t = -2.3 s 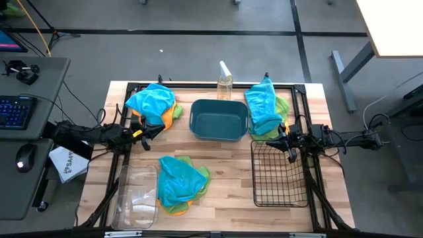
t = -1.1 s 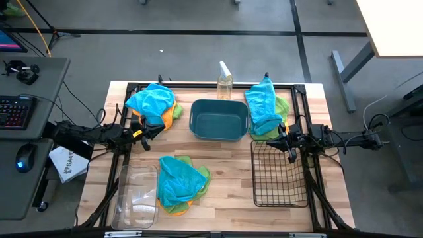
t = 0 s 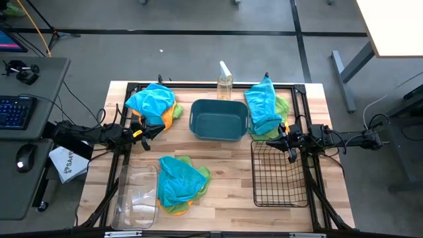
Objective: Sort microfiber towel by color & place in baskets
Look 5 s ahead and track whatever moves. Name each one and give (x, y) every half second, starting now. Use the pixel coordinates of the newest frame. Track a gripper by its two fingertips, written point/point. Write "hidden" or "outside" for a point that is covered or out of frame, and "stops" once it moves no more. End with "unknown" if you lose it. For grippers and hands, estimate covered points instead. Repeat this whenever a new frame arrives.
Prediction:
robot's left gripper: (165, 127)/(165, 127) (165, 127)/(165, 127) (165, 127)/(165, 127) (165, 127)/(165, 127) (165, 126)/(165, 126) (151, 99)/(151, 99) (143, 97)/(149, 99) (141, 99)/(149, 102) (146, 102)/(154, 104) (154, 105)/(155, 105) (156, 83)/(156, 83)

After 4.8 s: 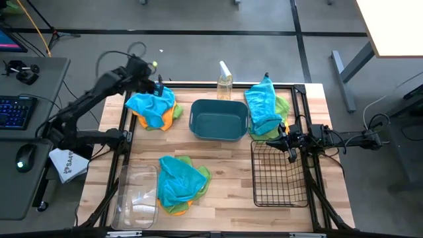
blue microfiber towel: (151, 104) (151, 104) (151, 104) (161, 92) (170, 80) (205, 94) (225, 112) (216, 122) (213, 125) stops
robot's left gripper: (156, 87)/(156, 87) (159, 93)/(162, 96) (157, 96)/(162, 104) (159, 99)/(159, 100) (158, 69)/(158, 69) (200, 71)/(200, 71) (226, 100)/(226, 100) (215, 112)/(215, 113) (202, 113)/(204, 122) (196, 105)/(195, 112) (179, 90)/(181, 95)
robot's right gripper: (267, 143)/(267, 143) (267, 143)/(267, 143) (267, 143)/(267, 143) (267, 143)/(267, 143) (267, 143)/(267, 143) (267, 143)/(267, 143) (267, 143)/(267, 143) (267, 143)/(267, 143) (267, 143)/(267, 143) (267, 139)/(267, 139) (281, 96)/(281, 96)

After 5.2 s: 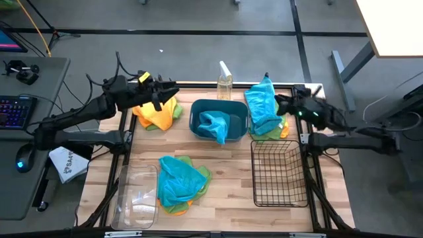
blue microfiber towel: (262, 108) (262, 108) (262, 108) (245, 108) (228, 108) (215, 109) (215, 117) (216, 123) stops
robot's left gripper: (176, 83)/(179, 88) (175, 82)/(177, 89) (173, 80)/(176, 86) (172, 73)/(174, 78) (170, 68)/(173, 73) (170, 68)/(173, 73) (170, 68)/(173, 73) (170, 68)/(173, 74) (170, 71)/(174, 76) (171, 71)/(174, 76) (181, 127)/(182, 135)
robot's right gripper: (274, 96)/(277, 96) (267, 105)/(275, 106) (266, 106)/(274, 106) (270, 94)/(270, 94) (256, 73)/(256, 73) (222, 94)/(222, 94) (219, 120)/(219, 120) (217, 126)/(217, 126) (219, 126)/(220, 125) (216, 122)/(224, 115) (224, 96)/(232, 85)

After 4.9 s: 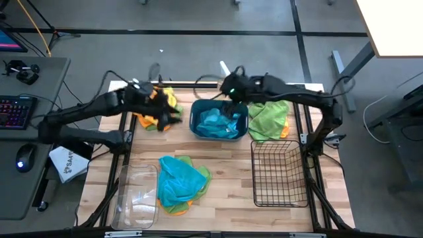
blue microfiber towel: (179, 181) (179, 181) (179, 181) (183, 176) (204, 150) (225, 123) (222, 113) (213, 114) (217, 119) stops
robot's left gripper: (180, 115)/(182, 122) (171, 170)/(165, 180) (173, 182)/(168, 191) (172, 183)/(169, 193) (167, 186)/(167, 186) (202, 117)/(202, 117) (211, 94)/(211, 94) (224, 90)/(224, 90) (225, 107)/(225, 107) (216, 116)/(216, 118) (207, 108)/(208, 117)
robot's right gripper: (222, 103)/(229, 92) (239, 82)/(249, 71) (245, 85)/(254, 74) (246, 84)/(255, 73) (246, 84)/(255, 73) (245, 77)/(255, 66) (263, 62)/(276, 54) (269, 63)/(283, 56) (270, 67)/(284, 60) (269, 67)/(284, 61) (272, 100)/(284, 95)

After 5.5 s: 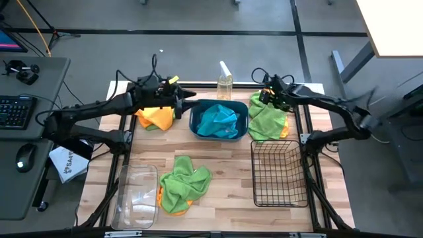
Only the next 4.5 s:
green microfiber towel: (268, 116) (269, 112) (270, 108) (266, 134) (275, 167) (274, 182) stops
robot's left gripper: (196, 95)/(199, 102) (197, 97)/(199, 105) (180, 71)/(183, 79) (181, 71)/(185, 79) (181, 70)/(184, 78) (181, 71)/(185, 78) (182, 77)/(186, 84) (158, 102)/(166, 108) (152, 108)/(159, 114) (157, 111)/(157, 111)
robot's right gripper: (265, 102)/(275, 106) (272, 101)/(276, 103) (279, 81)/(279, 81) (278, 130)/(278, 130) (275, 168)/(275, 168) (279, 177)/(280, 176) (275, 173)/(280, 169) (253, 117)/(259, 114) (245, 117)/(252, 112) (247, 116)/(254, 111)

